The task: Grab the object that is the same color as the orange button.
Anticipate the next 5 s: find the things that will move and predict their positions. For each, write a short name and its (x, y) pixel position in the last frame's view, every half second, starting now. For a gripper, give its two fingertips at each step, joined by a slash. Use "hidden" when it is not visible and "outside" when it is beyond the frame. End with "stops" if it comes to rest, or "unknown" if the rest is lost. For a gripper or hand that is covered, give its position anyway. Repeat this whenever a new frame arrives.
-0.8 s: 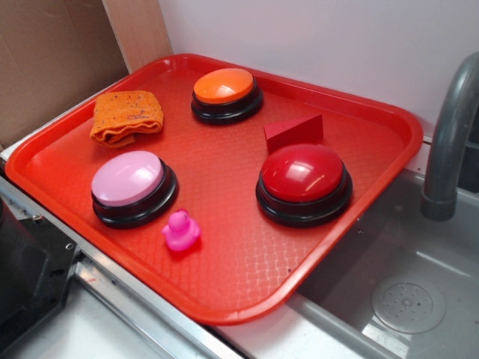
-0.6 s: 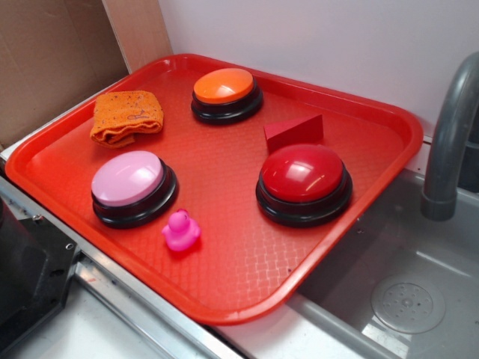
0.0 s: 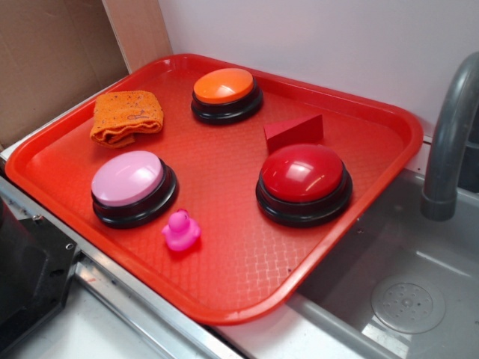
orange folded cloth: (127, 117) (127, 117) (127, 117) (127, 117) (127, 117) (127, 117) (127, 117) (127, 117) (125, 120) (114, 97) (107, 84)
robot's right gripper: outside outside outside (87, 49)/(142, 43) (84, 82)/(135, 80) (71, 101)/(121, 101) (80, 112)/(129, 110) (98, 114)/(146, 111) (107, 129)/(141, 125) (110, 128)/(131, 126) (92, 49)/(107, 50)

